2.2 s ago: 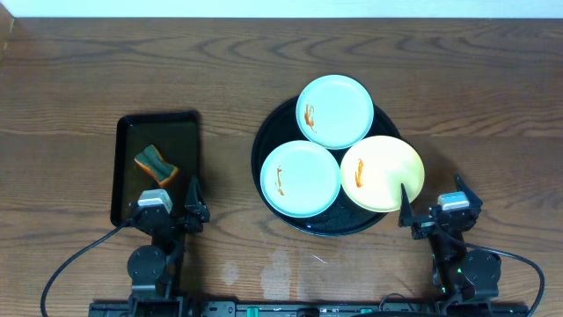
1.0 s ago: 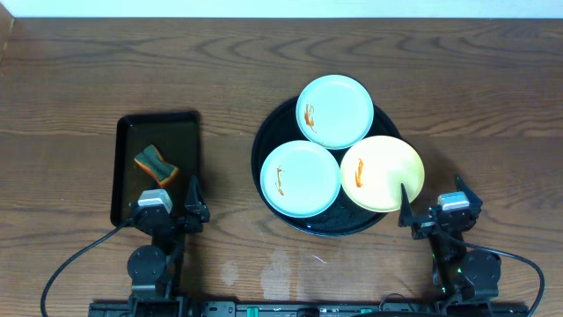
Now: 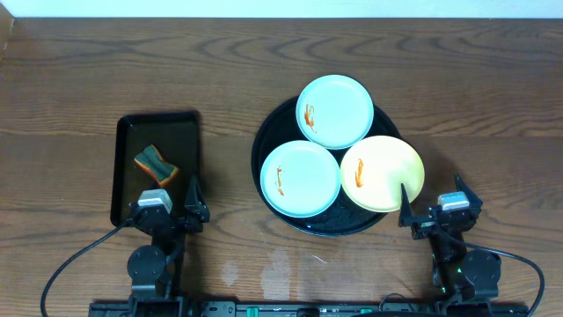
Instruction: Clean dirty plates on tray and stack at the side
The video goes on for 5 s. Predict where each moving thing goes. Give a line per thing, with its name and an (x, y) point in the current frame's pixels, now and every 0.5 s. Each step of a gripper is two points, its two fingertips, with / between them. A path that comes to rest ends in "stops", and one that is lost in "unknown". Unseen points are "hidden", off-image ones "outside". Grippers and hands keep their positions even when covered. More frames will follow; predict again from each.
robot's left gripper: (157, 182)/(194, 178) (157, 182)/(194, 178) (157, 182)/(194, 178) (156, 180)/(194, 177) (148, 171)/(189, 169) (124, 148)/(164, 140) (137, 153)/(167, 138) (131, 179)/(158, 156) (149, 176)/(171, 157) (153, 174)/(164, 165) (148, 157)/(150, 156)

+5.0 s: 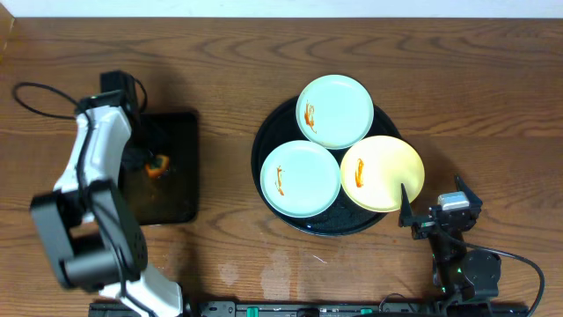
green and orange sponge: (153, 157) (156, 169) (152, 156) (154, 150) (156, 148) stops
robot's left gripper: (148, 157)/(150, 156) (154, 171)/(156, 170) (131, 133)/(133, 132) (153, 151)/(154, 150) (152, 147)/(154, 146) stops
robot's right gripper: (402, 184)/(452, 175) (402, 184)/(452, 175) (402, 184)/(452, 175) (418, 171)/(477, 164) (432, 144)/(498, 123) (371, 86)/(413, 60) (325, 130)/(346, 120) (319, 167)/(340, 158) (321, 166)/(339, 158) (327, 168)/(337, 164) (329, 167)/(336, 164)

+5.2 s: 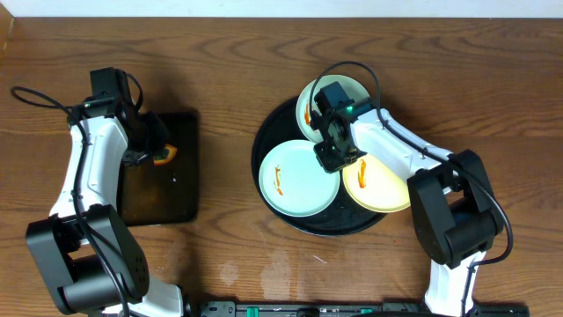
green and orange sponge: (158, 145) (172, 138) (170, 138) (160, 144) (139, 121) (156, 165) (145, 130) (185, 127) (241, 137) (284, 147) (277, 153)
light green plate: (299, 178) (302, 177) (304, 175) (303, 173) (303, 173) (303, 173) (303, 173) (300, 171) (297, 169) stops
robot's left gripper: (157, 145)/(159, 144) (183, 136)/(185, 135) (166, 138)/(168, 137) (154, 146)/(156, 145) (135, 129)/(136, 128) (156, 167)/(158, 166) (122, 104)/(124, 103) (160, 129)/(161, 128) (239, 134)/(241, 134) (287, 155)/(288, 155) (275, 164)/(277, 164)
robot's right gripper: (330, 165)/(333, 163) (334, 161)/(335, 160) (341, 158)/(341, 158) (336, 157)/(337, 156) (335, 155)/(336, 155) (335, 156)/(337, 156) (336, 159)/(338, 158) (336, 158)/(337, 158) (333, 157)/(333, 157) stops

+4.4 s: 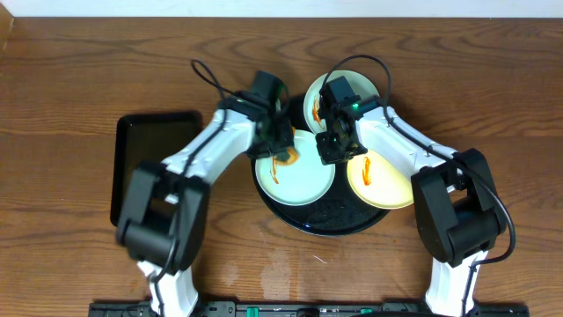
green and orange sponge: (285, 146) (278, 151) (272, 157) (274, 169) (275, 181) (244, 148) (183, 141) (171, 144) stops
light green plate: (295, 167) (294, 166) (294, 166) (293, 166) (292, 166) (289, 167) (298, 155) (307, 130) (289, 119) (306, 117) (406, 96)
yellow plate: (389, 171) (388, 172) (388, 173) (387, 174) (385, 176) (381, 182) stops
robot's left gripper: (284, 148)/(285, 147) (282, 162)/(284, 162) (268, 156)/(270, 156) (290, 175)/(292, 175) (270, 182)/(272, 182) (238, 145)/(240, 145) (174, 137)/(176, 136) (162, 139)/(163, 138) stops
robot's right gripper: (332, 156)/(332, 156) (332, 156)/(332, 156) (331, 156)/(331, 156) (330, 157)/(330, 157) (328, 158)/(328, 158) (325, 160)/(325, 160) (331, 133)/(331, 133) (324, 104)/(324, 104) (311, 91)/(311, 91) (329, 96)/(329, 96) (466, 69)/(466, 69)

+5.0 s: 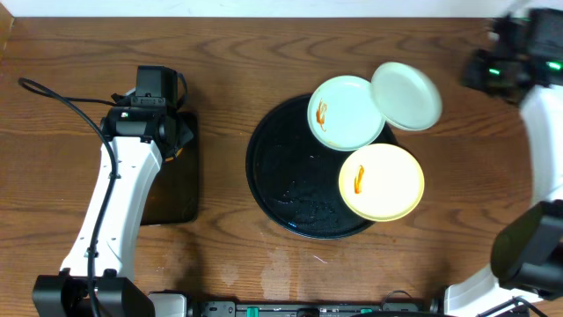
green and orange sponge: (171, 144) (171, 144) (171, 144) (171, 144) (182, 140) (236, 125) (276, 122) (279, 134) (281, 128) (296, 124) (290, 124)
light green plate: (406, 96) (421, 99) (431, 101) stops
light green plate: (347, 113) (343, 115) (340, 116) (338, 118) (323, 129) (312, 138) (309, 138) (308, 138) stops
robot's left gripper: (161, 142)/(163, 141) (161, 142)/(163, 141) (161, 142)/(163, 141) (161, 142)/(163, 141) (164, 142)/(165, 141) (223, 125)/(225, 124) (299, 126)/(300, 126) (301, 145)/(302, 144) (268, 122)/(270, 122) (300, 122)/(302, 122) (282, 126)/(284, 126)
robot's right gripper: (466, 69)/(466, 69) (479, 96)/(490, 101) (369, 99)/(398, 97) (364, 111)/(377, 110) (362, 121)/(362, 121) (345, 129)/(345, 129) stops

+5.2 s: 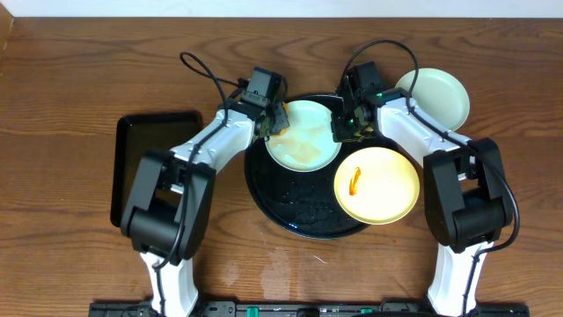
green and orange sponge: (278, 120) (288, 134) (297, 148) (280, 137) hidden hidden hidden hidden hidden hidden hidden
light green plate: (304, 136) (304, 136) (304, 136) (305, 137) (309, 128) (317, 103) (325, 78) (343, 81) (412, 81) (437, 88) (432, 100)
robot's left gripper: (270, 119)/(272, 118) (279, 111)/(280, 111) (309, 152)/(310, 152) (270, 146)/(271, 146) (191, 103)/(192, 102) (135, 130)/(137, 129) stops
robot's right gripper: (340, 133)/(340, 133) (341, 133)/(341, 133) (341, 133)/(341, 133) (340, 134)/(340, 134) (344, 118)/(344, 118) (341, 70)/(341, 70) (331, 46)/(331, 46) (361, 65)/(361, 65) (481, 73)/(481, 73) (464, 96)/(482, 103) (409, 123)/(444, 133)

